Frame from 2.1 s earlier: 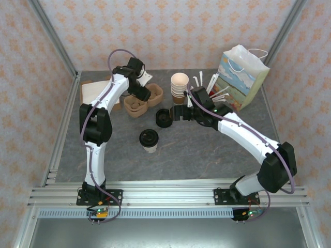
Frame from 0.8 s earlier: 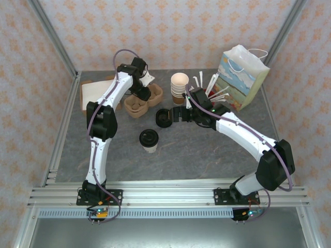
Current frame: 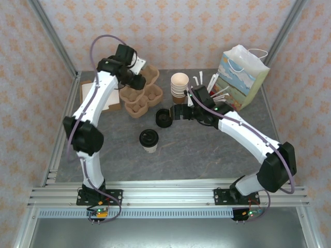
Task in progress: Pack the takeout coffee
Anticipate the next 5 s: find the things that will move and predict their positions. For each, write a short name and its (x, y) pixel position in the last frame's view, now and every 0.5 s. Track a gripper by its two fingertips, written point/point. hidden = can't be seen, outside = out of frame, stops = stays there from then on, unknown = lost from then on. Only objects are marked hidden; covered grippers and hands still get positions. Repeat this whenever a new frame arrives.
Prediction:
brown pulp cup carrier: (139, 84) (151, 102) (152, 104) (155, 106) (161, 109) (163, 109) stops
printed paper bag with handles: (241, 78) (241, 78) (241, 78) (241, 78) (241, 78) (241, 78) (241, 79) (240, 79) (240, 79) (240, 79) (261, 87)
robot's left gripper: (137, 83)/(143, 85) (148, 101)/(154, 103) (146, 106)/(152, 107) (153, 107)/(159, 108) (159, 108)/(165, 109) (160, 108)/(166, 110) stops
robot's right gripper: (174, 112)/(191, 110) (188, 103)/(206, 103) (211, 77)/(231, 81) (248, 50)/(266, 61) (258, 59)/(275, 69) (253, 74)/(266, 81) (257, 73)/(269, 81) (258, 63)/(271, 68) (257, 65)/(264, 67) (263, 69)/(263, 69) (274, 83)/(274, 83)

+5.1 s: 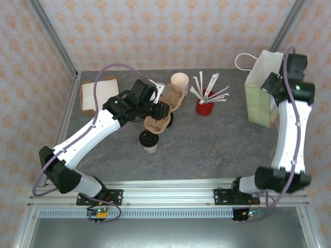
brown pulp cup carrier: (164, 108) (157, 101) (138, 92) (138, 91) (139, 89) (136, 89) (135, 88) (135, 88) (133, 87) (133, 84) (148, 87)
printed paper bag with handles: (265, 88) (260, 71) (231, 86) (220, 99) (192, 117) (177, 125) (179, 122) (181, 124) (180, 127) stops
white coffee cup with black lid: (149, 141) (149, 141) (149, 141) (149, 141) (147, 142) (140, 143) (133, 144) stops
robot's left gripper: (162, 108)/(167, 109) (153, 101)/(160, 102) (133, 92)/(140, 93) (134, 90)/(140, 91) (134, 88)/(140, 88) (132, 87)/(138, 88) (131, 88)/(138, 88) (130, 88)/(137, 88) (130, 88)/(137, 88) (128, 81)/(135, 82) (145, 87)/(152, 89)
robot's right gripper: (275, 86)/(275, 86) (274, 91)/(274, 91) (246, 100)/(246, 101) (223, 107)/(223, 107) (203, 122)/(203, 122) (193, 128)/(194, 128) (199, 119)/(200, 119) (195, 126)/(195, 126) (187, 128)/(187, 128) (183, 130)/(190, 131) (198, 115)/(211, 116)

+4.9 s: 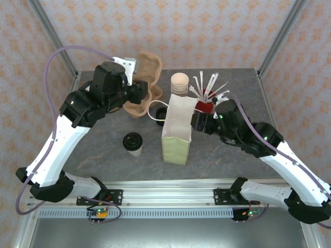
brown pulp cup carrier: (142, 83) (172, 101) (176, 104) (179, 107) (183, 110) (184, 110) (183, 109) (179, 111) (175, 115) (173, 118) (172, 119)
printed paper bag with handles: (179, 129) (179, 129) (179, 129) (179, 129) (179, 129) (180, 129) (179, 129) (177, 129) (175, 130) (173, 131) (173, 131)
robot's left gripper: (138, 83)/(145, 84) (168, 101)/(175, 101) (180, 105)/(187, 105) (178, 107)/(185, 107) (178, 109)/(185, 109) (180, 109)/(187, 109) (181, 107)/(187, 106) (175, 111)/(181, 111) (171, 116)/(177, 116) (170, 118)/(176, 118) (170, 118)/(175, 118)
robot's right gripper: (194, 118)/(207, 119) (212, 106)/(227, 108) (210, 108)/(224, 110) (207, 103)/(219, 105) (200, 97)/(212, 100) (201, 97)/(212, 100) (201, 97)/(213, 100) (202, 97)/(214, 99) (194, 98)/(203, 99) (189, 101)/(197, 102) (189, 103)/(198, 104)

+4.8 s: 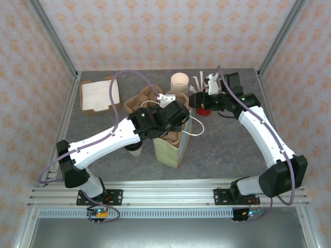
brown pulp cup carrier: (172, 119) (171, 118) (170, 119) (171, 120) (171, 120) (172, 121) (171, 124) (172, 127) (171, 128) stops
robot's left gripper: (170, 118)/(176, 118) (169, 119)/(174, 119) (169, 120)/(174, 121) (170, 121)/(176, 122) (170, 121)/(175, 121) (170, 121)/(175, 121) (169, 125)/(175, 125) (171, 128)/(176, 128) (170, 129)/(175, 130) (167, 129)/(172, 129) (168, 132)/(173, 133)
robot's right gripper: (188, 102)/(198, 103) (191, 102)/(200, 103) (191, 98)/(199, 100) (194, 99)/(202, 101) (196, 105)/(206, 107) (197, 121)/(202, 122) (201, 120)/(203, 121) (200, 119)/(203, 120) (201, 118)/(203, 118) (204, 117)/(207, 117) (201, 119)/(203, 119)

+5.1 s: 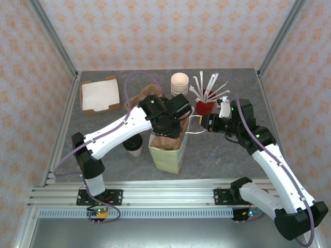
brown pulp cup carrier: (170, 130) (170, 131) (171, 132) (172, 134) (174, 135) (174, 136) (174, 137) (174, 138) (173, 138) (172, 139) (171, 141)
robot's left gripper: (168, 133)/(174, 134) (169, 135)/(174, 136) (169, 138)/(174, 139) (170, 140)/(175, 141) (171, 142)/(176, 143) (170, 142)/(175, 143) (171, 142)/(176, 144) (167, 143)/(174, 146) (166, 143)/(174, 146) (167, 140)/(178, 143) (167, 131)/(181, 135)
robot's right gripper: (200, 119)/(203, 119) (199, 118)/(206, 119) (201, 117)/(211, 118) (201, 115)/(213, 117) (206, 111)/(221, 113) (208, 109)/(224, 111) (207, 109)/(223, 111) (206, 110)/(222, 112) stops

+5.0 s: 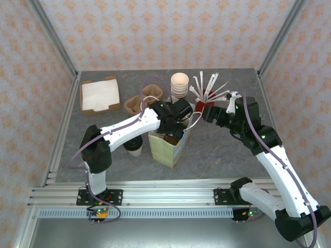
robot's left gripper: (167, 131)/(181, 135) (168, 120)/(183, 125) (168, 104)/(184, 109) (151, 87)/(168, 90) (109, 87)/(126, 86) (102, 128)/(118, 125) (117, 135)/(135, 135) (123, 136)/(139, 138) (124, 138)/(141, 140) stops
robot's right gripper: (205, 110)/(221, 113) (206, 108)/(222, 111) (210, 103)/(225, 104) (195, 97)/(210, 98) (181, 100)/(195, 97) (183, 101)/(199, 98) (183, 103)/(199, 100) stops

